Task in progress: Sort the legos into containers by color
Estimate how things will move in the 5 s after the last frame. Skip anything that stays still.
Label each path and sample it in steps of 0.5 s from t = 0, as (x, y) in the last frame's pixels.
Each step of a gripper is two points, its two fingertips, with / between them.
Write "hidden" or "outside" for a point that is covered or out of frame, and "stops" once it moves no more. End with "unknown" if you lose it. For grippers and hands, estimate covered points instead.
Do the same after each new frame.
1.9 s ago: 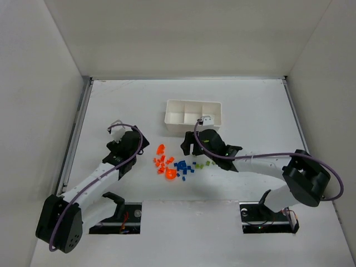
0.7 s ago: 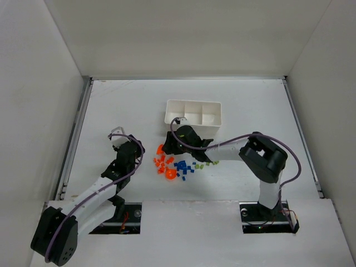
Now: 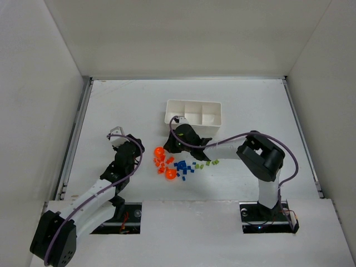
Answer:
orange round lego dish: (159, 152) (160, 152) (174, 139) (191, 123) (208, 115) (208, 119) (206, 121) stops
large orange rounded lego: (171, 174) (171, 174) (171, 174) (171, 174) (171, 174) (171, 174) (171, 174) (180, 155) (188, 136) (204, 112) (210, 120)
robot's left gripper: (132, 142)/(139, 139) (134, 141)/(140, 138) (134, 140)/(141, 138) (136, 141)/(143, 138) (162, 149)/(170, 149) (166, 167)/(171, 167) (164, 176)/(168, 175) (164, 174)/(167, 173) (169, 172)/(171, 171) (178, 141)/(179, 141) (203, 107)/(204, 107)
robot's right gripper: (164, 147)/(164, 147) (161, 145)/(168, 144) (163, 149)/(163, 149) (166, 139)/(166, 139) (212, 113)/(212, 113) (217, 111)/(221, 112) (211, 118)/(217, 119) (204, 129)/(210, 129) (210, 131)/(216, 132) (226, 131)/(231, 133) (230, 131)/(235, 133)

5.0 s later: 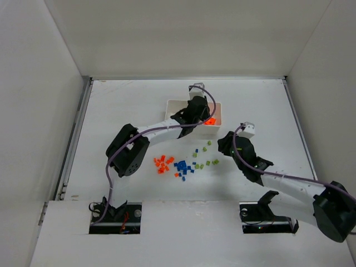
small orange lego brick: (171, 159) (171, 159) hidden hidden hidden hidden hidden hidden (214, 121) stops
robot's left gripper: (205, 109)/(209, 109) (161, 126)/(166, 125) (143, 139)/(150, 136) (140, 138)/(148, 135) (140, 139)/(148, 136) (145, 139)/(151, 137) (167, 150)/(175, 149) (171, 163)/(179, 163) (177, 164)/(181, 163) stops
robot's right gripper: (218, 141)/(223, 142) (181, 154)/(187, 152) (168, 159)/(176, 155) (170, 160)/(177, 158) (172, 159)/(175, 158) (181, 137)/(185, 136) (214, 111)/(217, 111) (207, 111)/(215, 111) (204, 138)/(211, 138) (205, 140)/(213, 140) (205, 141)/(212, 140)

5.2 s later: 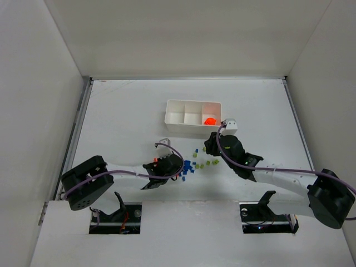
blue arch lego: (186, 165) (181, 148) (176, 125) (176, 110) (173, 120) stops
robot's left gripper: (180, 164)/(181, 163) (180, 152)/(181, 152) (168, 118)/(169, 117) (171, 109)/(172, 109) (169, 110)/(172, 109) (149, 128)/(152, 127) (142, 139)/(146, 137) (140, 140)/(145, 138) (140, 141)/(145, 139) (135, 140)/(140, 137) (147, 146)/(152, 144)
robot's right gripper: (205, 142)/(212, 142) (203, 147)/(209, 147) (202, 152)/(207, 151) (199, 158)/(205, 157) (193, 164)/(200, 162) (165, 161)/(173, 158) (160, 155)/(164, 154) (161, 153)/(168, 152) (159, 154)/(167, 151) (162, 154)/(165, 153) (183, 129)/(187, 128)

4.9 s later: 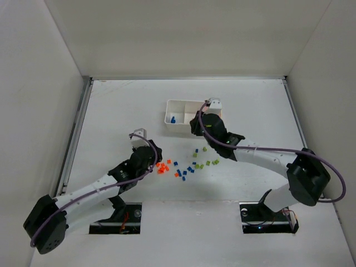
small blue lego brick: (176, 164) hidden hidden hidden hidden hidden hidden (177, 121) stops
robot's left gripper: (154, 150)/(161, 149) (173, 162)/(180, 162) (174, 163)/(181, 163) (174, 163)/(180, 163) (175, 160)/(179, 160) (173, 117)/(176, 116) (171, 111)/(178, 110) (164, 119)/(171, 118) (161, 135)/(168, 134) (167, 148)/(174, 148) (167, 154)/(174, 153)
robot's right gripper: (192, 121)/(196, 121) (211, 113)/(216, 114) (209, 112)/(218, 113) (210, 126)/(218, 126) (209, 138)/(215, 138) (202, 147)/(206, 147) (197, 153)/(204, 153) (193, 148)/(197, 148) (196, 148)/(200, 148) stops

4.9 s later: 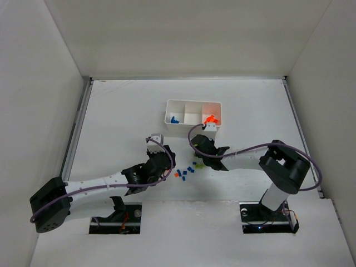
robot's left gripper: (167, 153)/(174, 153) (166, 153)/(173, 153) (166, 154)/(173, 154) (164, 159)/(170, 159) (158, 163)/(164, 163) (171, 169)/(176, 170) (164, 165)/(170, 164) (164, 158)/(170, 158) (168, 159)/(174, 159) (171, 158)/(174, 158) (182, 134)/(185, 134)
robot's right gripper: (198, 147)/(202, 147) (198, 144)/(202, 144) (199, 139)/(201, 139) (178, 116)/(180, 116) (176, 113)/(181, 113) (196, 134)/(197, 134) (196, 145)/(198, 144) (197, 147)/(200, 147) (200, 146)/(203, 145) (205, 143)/(210, 143) (220, 139)/(225, 140)

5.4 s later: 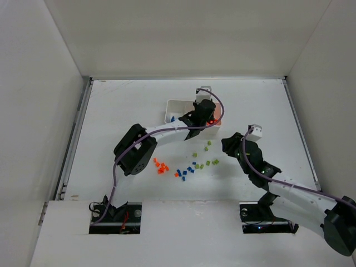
robot's left gripper: (207, 111)/(211, 111) (194, 110)/(201, 109) (160, 132)/(167, 131) (152, 147)/(158, 146) (154, 157)/(161, 157) (156, 165)/(162, 165) (155, 171)/(162, 171) (158, 169)/(164, 169) (160, 167)/(163, 167) (172, 142)/(174, 142) (208, 113)/(211, 113)
robot's right gripper: (222, 139)/(227, 141) (197, 162)/(199, 161) (181, 178)/(188, 175) (181, 178)/(183, 177) (181, 158)/(182, 158) (174, 116)/(177, 115) (173, 118)/(181, 116) (176, 123)/(184, 121) (186, 126)/(192, 124) (205, 153)/(208, 153) (207, 160)/(210, 160)

